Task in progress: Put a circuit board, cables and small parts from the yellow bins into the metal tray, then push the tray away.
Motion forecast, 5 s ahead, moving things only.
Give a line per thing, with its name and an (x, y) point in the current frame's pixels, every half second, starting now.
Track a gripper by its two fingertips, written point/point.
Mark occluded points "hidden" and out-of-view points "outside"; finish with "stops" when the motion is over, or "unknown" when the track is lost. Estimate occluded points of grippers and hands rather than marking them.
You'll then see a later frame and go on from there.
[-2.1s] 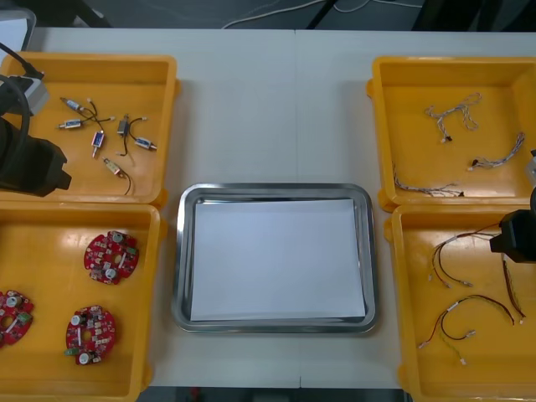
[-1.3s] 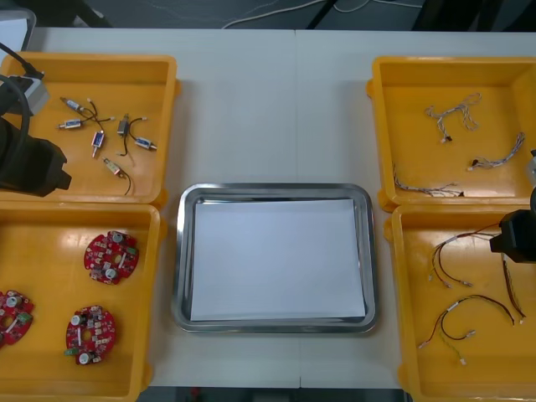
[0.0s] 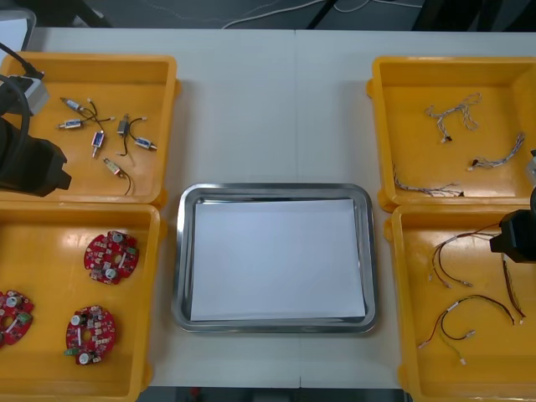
robot's left gripper: (66, 184)/(33, 178) (66, 184)/(33, 178) (66, 184)/(33, 178) (66, 184)/(33, 179) (69, 199)/(37, 194) (45, 227)/(12, 224) (32, 253)/(5, 243) (24, 278)/(2, 260) (24, 294)/(3, 275) (24, 314)/(5, 292) (16, 312)/outside
robot's right gripper: (492, 248)/(525, 249) (492, 248)/(525, 249) (492, 248)/(525, 249) (492, 248)/(524, 249) (491, 254)/(524, 260) (473, 272)/(503, 290) (467, 283)/(494, 306) (461, 291)/(487, 313) (433, 293)/(457, 314) (431, 291)/(452, 313) (429, 292)/(449, 315)

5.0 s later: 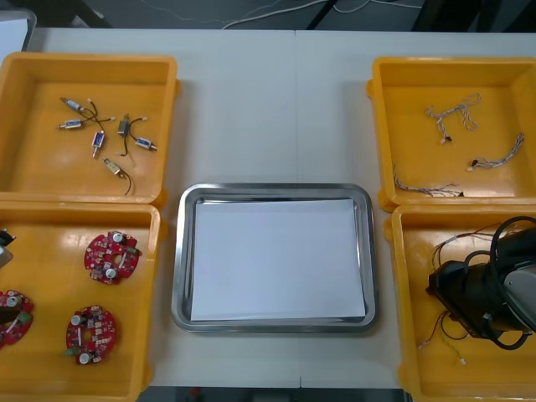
round red circuit board: (7, 318) (7, 318) (7, 318) (7, 318) (7, 318) (7, 318) (7, 318) (7, 318) (7, 320) (18, 310) (30, 301)
red, black and yellow cable: (463, 322) (463, 322) (461, 314) (461, 314) (470, 295) (494, 269) (510, 252) (508, 244) (505, 237) (498, 234) (491, 238)
robot's left gripper: (16, 312)/outside (16, 312)/outside (3, 325)/outside outside (2, 336)/outside (12, 339)/outside (8, 341)/outside outside (0, 341)/outside (14, 332)/(7, 330) (31, 318)/(24, 316)
robot's right gripper: (429, 292)/(449, 315) (428, 293)/(448, 315) (436, 304)/(436, 305) (440, 308)/(440, 308) (458, 295)/(458, 296) (491, 272)/(491, 273) (506, 254)/(506, 254) (498, 247)/(499, 247) (500, 245)/(500, 245) (495, 245)/(496, 245) (484, 251)/(484, 250)

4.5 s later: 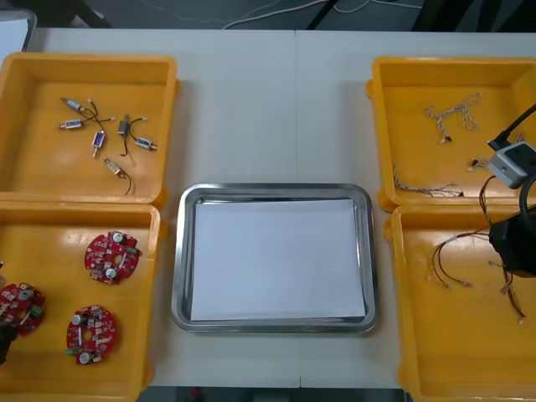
round red circuit board: (18, 310) (30, 301) (36, 296) stops
red, black and yellow cable: (498, 234) (491, 238) stops
robot's left gripper: (14, 332)/(7, 330) (31, 318)/(24, 316) (38, 317)/(27, 313) (49, 323)/(26, 315) (29, 328)/(5, 319) (21, 307)/outside (34, 288)/(5, 301) (29, 289)/outside (45, 291)/(17, 311) (51, 293)/(24, 313) (63, 290)/(38, 312)
robot's right gripper: (495, 245)/(496, 245) (484, 251)/(484, 250) stops

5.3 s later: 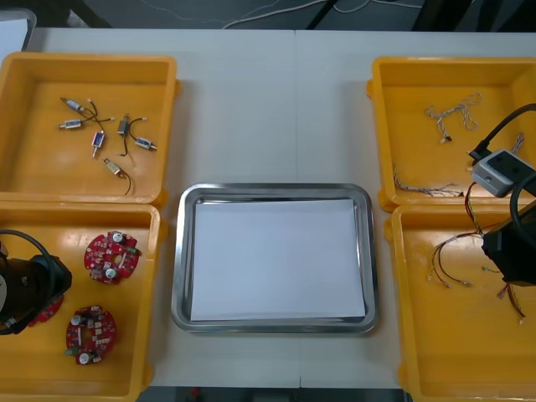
round red circuit board: (34, 298) (34, 298) (36, 296) (37, 294) (34, 296) (16, 291) hidden (55, 235) hidden hidden (178, 233)
robot's left gripper: (65, 283)/(41, 304) (63, 284)/(40, 305) (66, 284)/(45, 304) (58, 292)/(55, 295) (54, 296)/(51, 299) (35, 290)/(32, 293) (37, 286)/(32, 288) (65, 261)/(61, 262) (125, 241)/(120, 242) (157, 252)/(153, 253) (178, 251)/(174, 251)

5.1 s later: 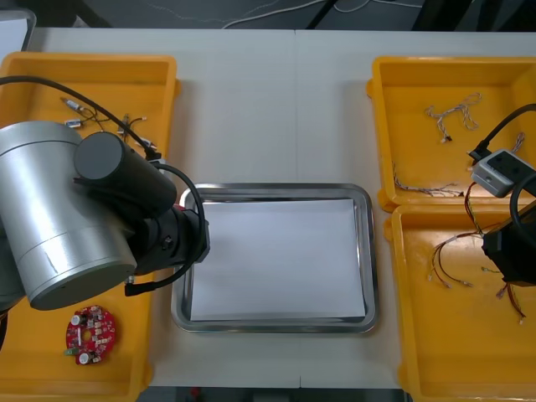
round red circuit board: (178, 233) hidden hidden hidden hidden hidden hidden hidden (219, 270) stops
red, black and yellow cable: (488, 240) (488, 240) (488, 240) (488, 240) (488, 240) (488, 240) (488, 240) (488, 240) (483, 245) (447, 249) (388, 249)
robot's left gripper: (186, 250)/(182, 250) (214, 265)/(210, 265) (229, 274)/(225, 274) (226, 285)/(222, 285) (225, 291)/(221, 291) (232, 286)/(228, 286) (234, 286)/(226, 286) (246, 286)/(218, 286) (243, 278)/(213, 280) (201, 234)/(171, 241) (147, 184)/(116, 193)
robot's right gripper: (487, 252)/(487, 252) (487, 252)/(488, 252) (487, 252)/(488, 252) (487, 252)/(488, 252) (487, 252)/(488, 252) (487, 252)/(488, 252) (487, 252)/(488, 252) (487, 252)/(488, 252) (489, 255)/(490, 254) (445, 266)/(445, 265) (393, 265)/(393, 265)

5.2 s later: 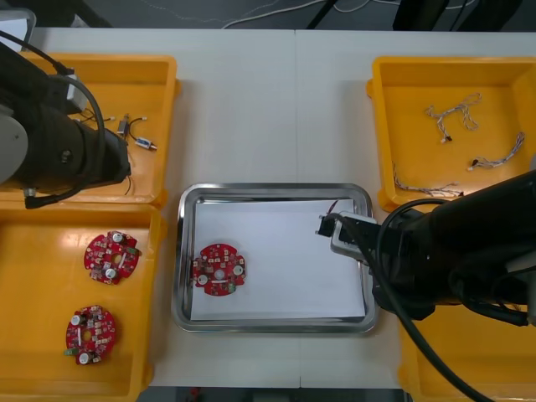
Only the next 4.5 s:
red, black and yellow cable: (363, 248) (335, 260) (317, 275) (314, 284) stops
robot's left gripper: (127, 171)/(95, 177) (88, 173)/(58, 182) (76, 177)/(48, 187) (78, 159)/(51, 170) (87, 147)/(63, 162) (95, 149)/(73, 164) (113, 155)/(91, 169) (121, 158)/(100, 172) (127, 155)/(107, 169) (128, 157)/(109, 171)
robot's right gripper: (372, 270)/(372, 270) (349, 271)/(349, 270) (328, 287)/(328, 286) (319, 302)/(319, 301) (321, 308)/(316, 280) (317, 305)/(313, 275) (325, 291)/(326, 258) (347, 262)/(362, 234) (386, 236)/(409, 218) (441, 223)/(471, 217)

